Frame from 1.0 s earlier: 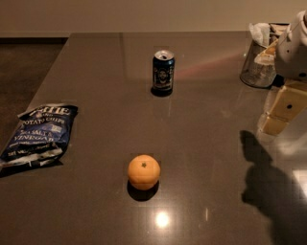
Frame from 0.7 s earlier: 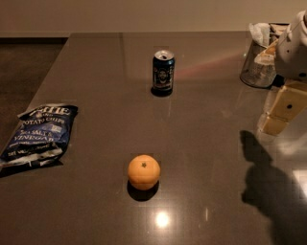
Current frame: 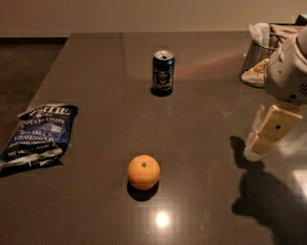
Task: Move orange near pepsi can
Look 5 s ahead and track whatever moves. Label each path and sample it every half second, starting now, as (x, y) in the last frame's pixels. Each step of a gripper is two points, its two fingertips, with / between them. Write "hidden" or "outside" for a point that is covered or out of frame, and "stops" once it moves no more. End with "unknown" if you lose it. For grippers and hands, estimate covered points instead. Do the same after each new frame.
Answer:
orange: (144, 172) (144, 172) (144, 172) (144, 172) (144, 172) (144, 172) (144, 172) (144, 171) (141, 169) (151, 136) (164, 98)
robot gripper: (250, 156)/(242, 78) (232, 177)/(224, 95) (210, 197)/(206, 111) (189, 211)/(191, 121) (173, 216)/(179, 127) (158, 215)/(169, 129) (143, 215)/(158, 132) (137, 203)/(148, 143) (131, 190)/(140, 151) (141, 155)/(150, 122) (155, 114)/(165, 87)

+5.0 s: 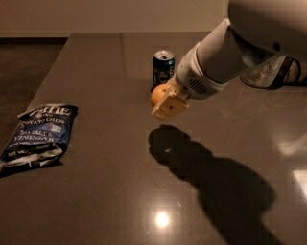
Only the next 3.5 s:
orange: (164, 98) (174, 82) (182, 78) (183, 81) (182, 89) (180, 91) (179, 93) (177, 95)
robot gripper: (155, 114)/(165, 87) (165, 98)/(173, 73) (173, 92)/(180, 70) (174, 94)/(182, 72) (173, 101)/(181, 80) (171, 104)/(179, 82) (170, 107)/(178, 84) (168, 109)/(177, 85)

